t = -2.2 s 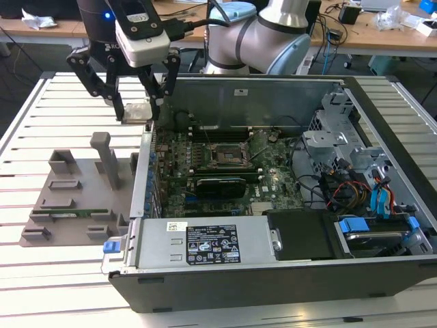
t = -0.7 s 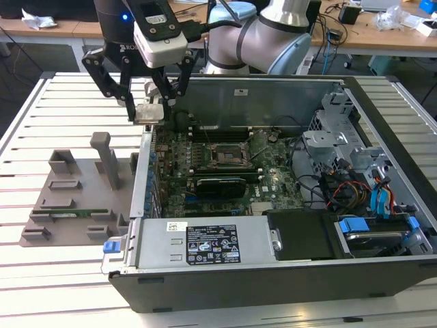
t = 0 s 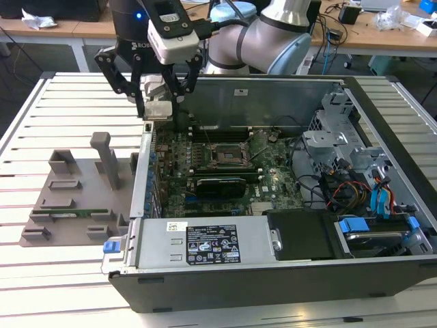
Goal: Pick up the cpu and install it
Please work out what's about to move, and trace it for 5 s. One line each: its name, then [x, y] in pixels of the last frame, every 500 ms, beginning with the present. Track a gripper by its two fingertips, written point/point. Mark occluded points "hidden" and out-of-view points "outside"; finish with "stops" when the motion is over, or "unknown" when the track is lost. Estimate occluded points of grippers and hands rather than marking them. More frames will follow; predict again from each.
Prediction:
silver square CPU: [158, 111] [163, 108] [168, 106] [172, 107] [177, 107] [181, 108] [186, 108] [193, 109] [197, 110] [201, 111] [204, 111]
gripper: [176, 116]/[148, 117] [181, 114]/[153, 114] [183, 112]/[155, 112] [186, 112]/[159, 112] [191, 113]/[164, 113] [197, 113]/[170, 113] [203, 113]/[176, 114] [209, 114]/[182, 115] [213, 115]/[186, 115] [216, 116]/[189, 116] [218, 116]/[192, 117]

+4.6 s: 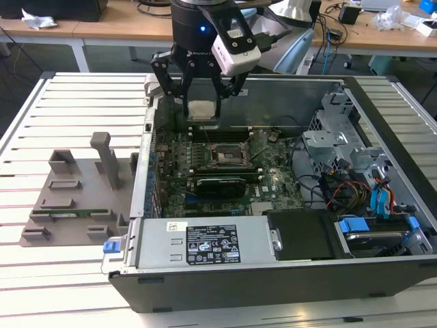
silver square CPU: [201, 111] [204, 112] [208, 113] [212, 115] [217, 117] [221, 118] [225, 120] [227, 121] [228, 123] [230, 124] [232, 125]
gripper: [216, 116]/[190, 116] [219, 117]/[193, 117] [221, 117]/[195, 118] [224, 118]/[198, 118] [226, 119]/[201, 119] [229, 123]/[204, 123] [237, 125]/[213, 125] [240, 126]/[216, 126] [242, 127]/[218, 128] stops

